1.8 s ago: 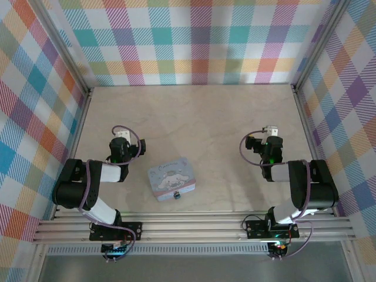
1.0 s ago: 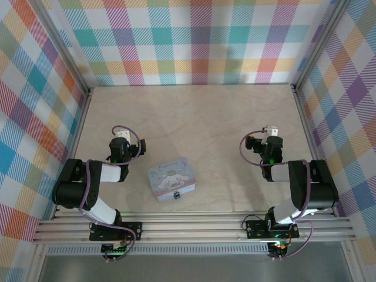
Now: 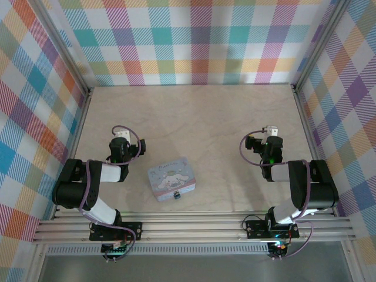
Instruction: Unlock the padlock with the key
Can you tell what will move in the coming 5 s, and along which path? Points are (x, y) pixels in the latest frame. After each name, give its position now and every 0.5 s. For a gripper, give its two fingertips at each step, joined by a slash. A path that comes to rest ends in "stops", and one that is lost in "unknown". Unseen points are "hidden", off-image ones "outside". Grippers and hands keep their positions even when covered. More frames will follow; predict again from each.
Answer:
light blue tin box: (172, 179) (172, 179) (172, 179) (173, 178) (176, 170) (182, 152) (186, 145) (186, 141) (186, 131) (186, 121) (186, 119)
small blue padlock: (177, 195) (177, 195) (177, 195) (177, 194) (179, 186) (183, 167) (186, 160) (188, 155) (189, 145) (189, 134) (189, 132)
robot's left gripper: (120, 142)/(139, 140) (104, 128)/(123, 120) (124, 177)/(135, 168) (145, 186)/(152, 178) (156, 178)/(161, 173) (164, 150)/(170, 147) (165, 147)/(176, 143) (167, 158)/(176, 154) (171, 142)/(179, 138) (170, 130)/(181, 126) (170, 135)/(183, 133)
robot's right gripper: (252, 135)/(271, 137) (254, 118)/(272, 121) (210, 159)/(222, 159) (189, 175)/(199, 174) (190, 170)/(197, 170) (196, 149)/(203, 150) (196, 144)/(207, 145) (198, 149)/(207, 151) (196, 129)/(204, 129) (193, 117)/(204, 116) (232, 127)/(248, 129)

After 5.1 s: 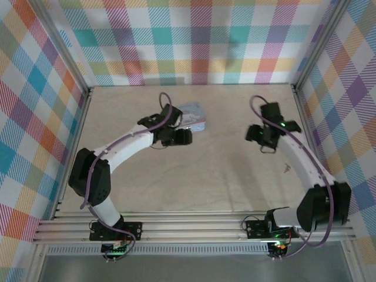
small keys on a ring: (287, 168) hidden hidden (287, 168) (287, 168) (287, 168) (278, 166) (243, 154) (223, 145) (211, 145) (209, 146)
robot's left gripper: (175, 141)/(189, 140) (218, 169)/(231, 173) (219, 168)/(232, 172) (217, 167)/(230, 171) (213, 169)/(226, 172) (211, 170)/(224, 174) (208, 171)/(221, 175) (190, 171)/(203, 172) (186, 161)/(197, 161) (194, 145)/(200, 150) (201, 146)/(206, 153)
robot's right gripper: (250, 136)/(265, 140) (278, 162)/(289, 171) (277, 166)/(282, 170) (258, 160)/(260, 162) (282, 159)/(295, 169) (283, 163)/(290, 169) (279, 163)/(281, 165) (245, 152)/(245, 152) (225, 141)/(225, 141) (214, 142)/(214, 142) (211, 144)/(211, 144)

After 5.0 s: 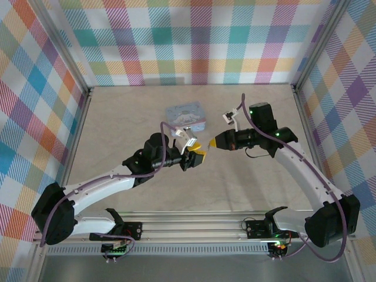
small keys on a ring: (209, 146) (206, 147) (205, 146) (205, 145) (204, 144) (202, 143) (199, 147) (198, 151) (197, 155) (197, 158) (197, 151)
robot's left gripper: (201, 146)/(206, 153) (204, 149)/(208, 154) (205, 149)/(205, 149) (200, 143)/(206, 152) (203, 147)/(206, 150) (202, 146)/(202, 146) (195, 151)/(195, 151) (194, 154)/(194, 154) (195, 160)/(195, 160) (195, 161)/(195, 161) (180, 143)/(186, 148)
robot's right gripper: (211, 144)/(211, 144) (208, 144)/(208, 144) (207, 143)/(207, 143) (207, 142)/(207, 142) (206, 142)/(206, 142) (205, 139)/(205, 139) (205, 142)/(209, 143) (205, 152)/(207, 148) (199, 157)/(200, 152) (197, 158)/(197, 156) (198, 151)/(198, 151)

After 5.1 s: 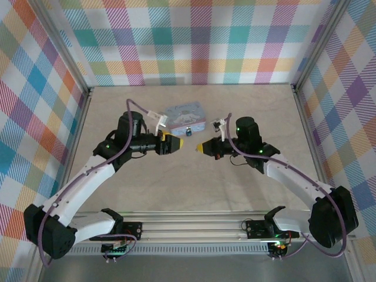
small keys on a ring: (197, 150) (196, 130) (196, 127) (197, 128) (193, 130) (188, 143) (190, 159) (189, 160) (189, 161) (190, 156) (190, 150)
robot's left gripper: (175, 138)/(183, 141) (184, 137)/(187, 134) (194, 131)/(195, 129) (196, 128)/(197, 127) (196, 127)/(196, 127) (187, 144)/(187, 144) (189, 157)/(189, 157) (190, 156)/(190, 156) (189, 156)/(189, 156) (178, 137)/(184, 143) (184, 143)/(189, 143)
robot's right gripper: (198, 147)/(198, 147) (198, 128)/(198, 128) (198, 125)/(198, 125) (198, 127)/(198, 127) (203, 130)/(208, 131) (207, 145)/(210, 139) (194, 161)/(193, 156) (193, 163)/(192, 159) (191, 162)/(191, 162) (193, 159)/(193, 159) (192, 151)/(192, 151)

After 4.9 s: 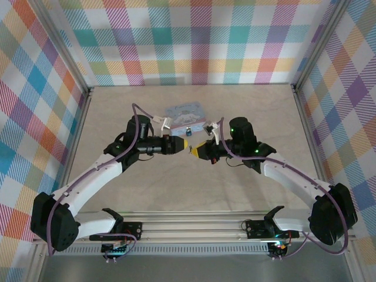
robot's left gripper: (183, 144)/(187, 144) (187, 142)/(191, 142) (187, 140)/(192, 140) (188, 141)/(192, 141) (185, 145)/(190, 145) (190, 142)/(193, 143) (191, 141)/(195, 141) (193, 141)/(195, 141) (192, 143)/(192, 143) (195, 143)/(195, 143) (198, 143)/(198, 143)

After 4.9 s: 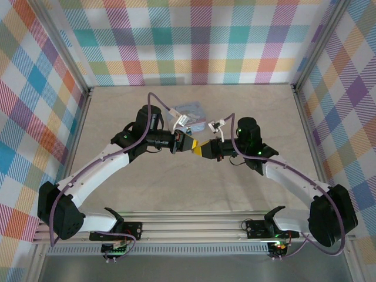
robot's left gripper: (198, 143)/(198, 143) (196, 144)/(196, 144) (195, 140)/(195, 140) (194, 139)/(194, 139) (192, 139)/(192, 139) (189, 142)/(189, 142) (192, 142)/(192, 142) (194, 144)/(194, 144) (194, 143)/(194, 143) (186, 137)/(190, 139) (186, 140)/(189, 140)
robot's right gripper: (194, 151)/(195, 151) (195, 153)/(196, 150) (191, 151)/(192, 149) (190, 148)/(190, 148) (189, 149)/(190, 148) (195, 149)/(197, 146) (195, 150)/(196, 147) (194, 151)/(195, 148) (192, 149)/(193, 148) (193, 145)/(193, 145) (193, 138)/(193, 137)

